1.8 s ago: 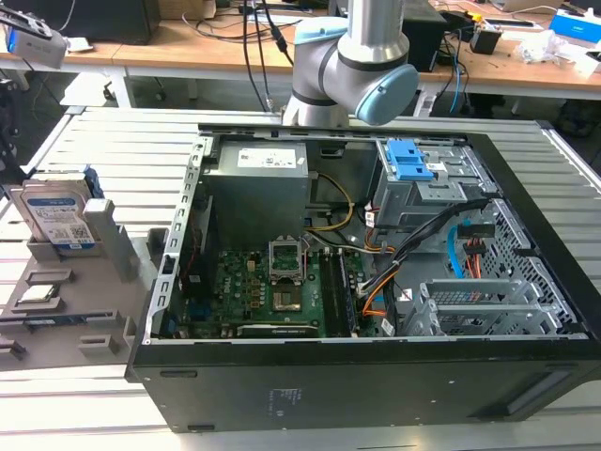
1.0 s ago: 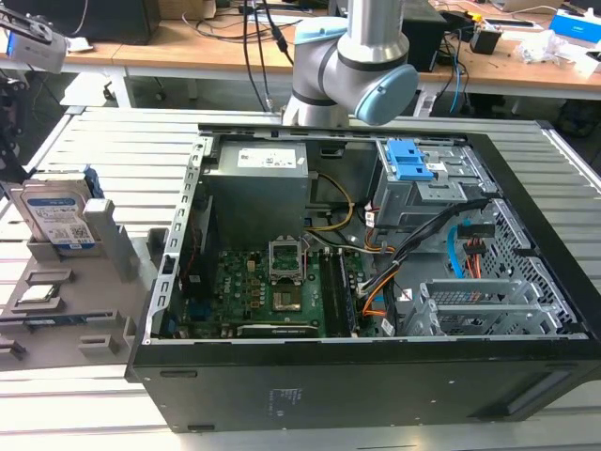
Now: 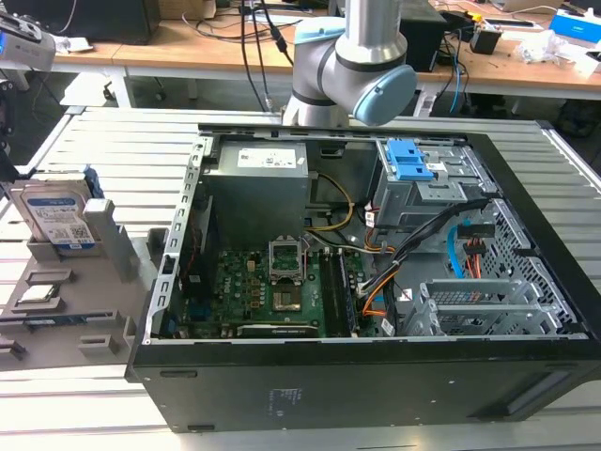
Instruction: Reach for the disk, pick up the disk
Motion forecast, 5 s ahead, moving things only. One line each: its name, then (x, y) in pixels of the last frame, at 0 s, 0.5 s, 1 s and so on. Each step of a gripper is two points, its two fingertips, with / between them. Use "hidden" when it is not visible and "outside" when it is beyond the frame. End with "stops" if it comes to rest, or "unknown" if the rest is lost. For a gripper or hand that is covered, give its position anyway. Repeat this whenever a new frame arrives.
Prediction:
black two-finger gripper: (13, 181)/(1, 197) (12, 180)/(1, 197) (10, 178)/(0, 196) (8, 176)/(0, 195) (8, 175)/(0, 193) (12, 175)/(1, 191) (19, 176)/(3, 191) (31, 178)/(14, 193) (39, 181)/(22, 196) (41, 185)/(26, 202) (44, 189)/(30, 209)

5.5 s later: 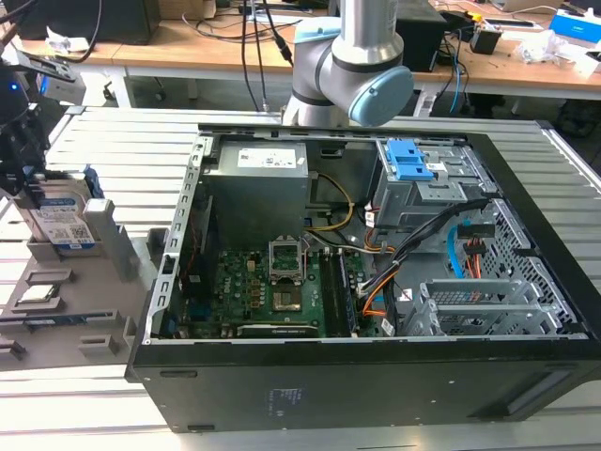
hard disk in blue caddy: (64, 214) (64, 214) (64, 214) (64, 214) (64, 214) (63, 212) (61, 208) (59, 205) (58, 201) (55, 196) (54, 192)
black two-finger gripper: (44, 189)/(30, 209) (41, 193)/(33, 207) (40, 194)/(34, 207) (40, 194)/(34, 207) (40, 194)/(34, 207) (39, 191)/(32, 204) (37, 188)/(30, 201) (34, 184)/(28, 197) (31, 179)/(25, 193) (29, 175)/(23, 188) (27, 171)/(20, 185)

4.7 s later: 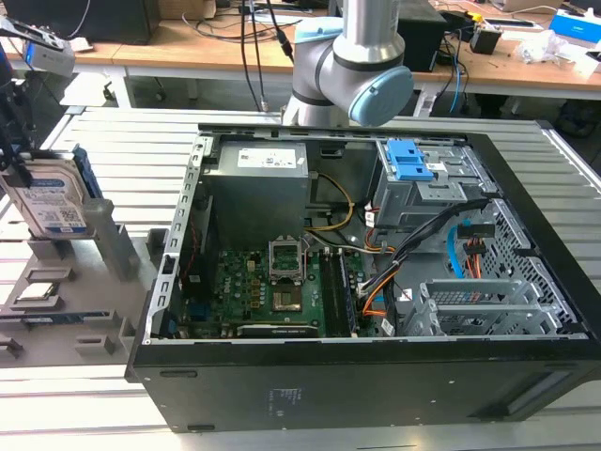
hard disk in blue caddy: (54, 195) (53, 191) (52, 188) (50, 185) (48, 182) (46, 178) (45, 174) (43, 171) (41, 167) (39, 163) (37, 159)
black two-finger gripper: (28, 174)/(22, 187) (26, 170)/(19, 183) (24, 167)/(17, 180) (22, 163)/(14, 176) (19, 158)/(12, 172) (17, 154)/(9, 168) (14, 151)/(7, 164) (12, 147)/(5, 160) (10, 142)/(3, 156) (8, 139)/(1, 152) (5, 134)/(0, 147)

